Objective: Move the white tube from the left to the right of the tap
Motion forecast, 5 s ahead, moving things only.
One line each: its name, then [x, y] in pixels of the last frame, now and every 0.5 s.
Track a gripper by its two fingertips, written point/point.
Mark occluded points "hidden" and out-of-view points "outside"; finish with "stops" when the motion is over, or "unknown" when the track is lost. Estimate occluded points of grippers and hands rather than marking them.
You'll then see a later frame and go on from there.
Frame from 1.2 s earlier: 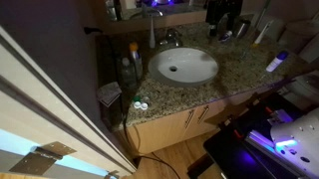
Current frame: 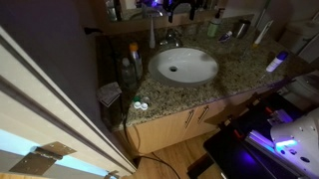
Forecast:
white electric toothbrush: [152, 35] [152, 35] [152, 35] [152, 35] [152, 35] [152, 35] [156, 32] [161, 28] [180, 11] [199, 14] [199, 28]
gripper: [190, 19]/[171, 22] [179, 23]/[162, 23] [167, 17]/[150, 13] [168, 20]/[152, 18] [162, 21]/[147, 19] [159, 22]/[148, 21] [155, 23]/[152, 22] [160, 18]/[159, 18] outside outside [203, 18]/[202, 18]

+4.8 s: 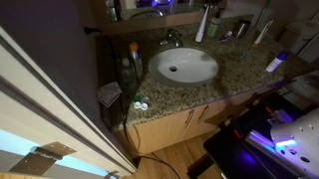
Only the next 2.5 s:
white electric toothbrush: [202, 27] [193, 31] [190, 27] [188, 27] stops
gripper: [207, 12]/[206, 12] [198, 20]/[198, 20] [194, 16]/[194, 16] [191, 17]/[190, 17] [195, 18]/[187, 14] [197, 6]/outside

